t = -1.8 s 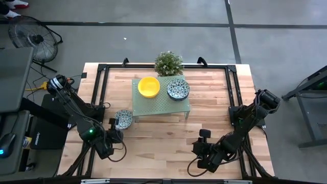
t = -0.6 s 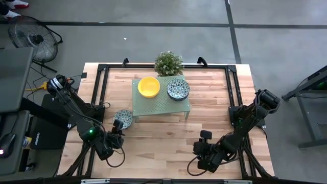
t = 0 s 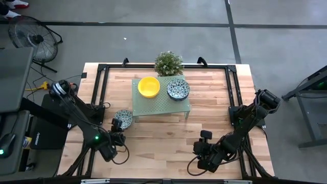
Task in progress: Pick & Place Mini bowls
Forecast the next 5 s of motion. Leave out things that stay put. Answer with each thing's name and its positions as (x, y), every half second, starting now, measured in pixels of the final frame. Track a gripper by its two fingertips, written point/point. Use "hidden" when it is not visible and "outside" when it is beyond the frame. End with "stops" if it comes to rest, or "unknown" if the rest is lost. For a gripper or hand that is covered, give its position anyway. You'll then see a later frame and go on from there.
blue-and-white patterned bowl: (123, 119) (123, 118) (124, 117) (123, 117) (124, 119) (125, 128) (129, 137) (143, 144) (156, 139) (168, 132) (170, 114)
robot's left gripper: (124, 131)/(123, 135) (125, 123)/(125, 127) (125, 122)/(125, 127) (125, 125)/(125, 126) (123, 127)/(123, 127) (124, 138)/(124, 138) (127, 147)/(127, 147) (139, 153)/(139, 153) (151, 152)/(151, 152) (162, 138)/(162, 138) (164, 121)/(164, 121)
robot's right gripper: (193, 152)/(194, 146) (193, 152)/(194, 146) (193, 152)/(194, 146) (193, 152)/(194, 146) (193, 152)/(194, 146) (193, 152)/(194, 146) (193, 152)/(194, 146) (193, 152)/(194, 146) (199, 149)/(200, 143) (203, 148)/(204, 142) (205, 137)/(206, 131)

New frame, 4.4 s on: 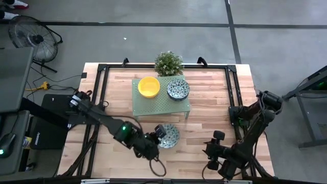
blue-and-white patterned bowl: (167, 136) (170, 118) (172, 103) (174, 97) (175, 93) (176, 90) (176, 89) (175, 86) stops
robot's left gripper: (160, 142)/(160, 142) (164, 124)/(164, 124) (166, 108)/(166, 108) (166, 103)/(166, 103) (166, 102)/(166, 102) (166, 94)/(166, 95) (167, 94)/(167, 94) (167, 91)/(167, 91) (168, 90)/(168, 90) (169, 89)/(169, 89) (170, 91)/(170, 91)
robot's right gripper: (202, 149)/(204, 143) (205, 139)/(206, 133) (208, 126)/(208, 120) (210, 120)/(209, 114) (206, 118)/(204, 113) (205, 117)/(204, 112) (203, 114)/(202, 109) stops

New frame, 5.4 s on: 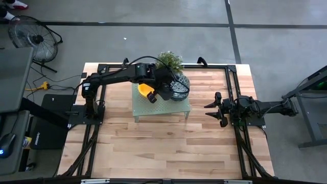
robot's left gripper: (171, 91)/(171, 91) (172, 92)/(172, 93) (172, 92)/(171, 93) (175, 89)/(170, 93) (174, 86)/(169, 91) (174, 84)/(169, 89) (183, 85)/(179, 92) (192, 83)/(189, 91) (199, 81)/(199, 90) (181, 77)/(183, 84) (174, 77)/(176, 84)

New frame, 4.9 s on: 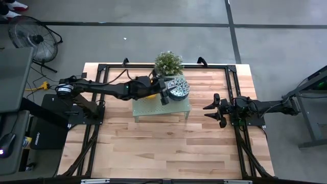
robot's left gripper: (174, 77)/(177, 84) (173, 79)/(175, 86) (164, 81)/(166, 89) (134, 91)/(136, 98) (130, 93)/(132, 100) (132, 96)/(133, 103) (129, 97)/(131, 103) (129, 101)/(130, 107) stops

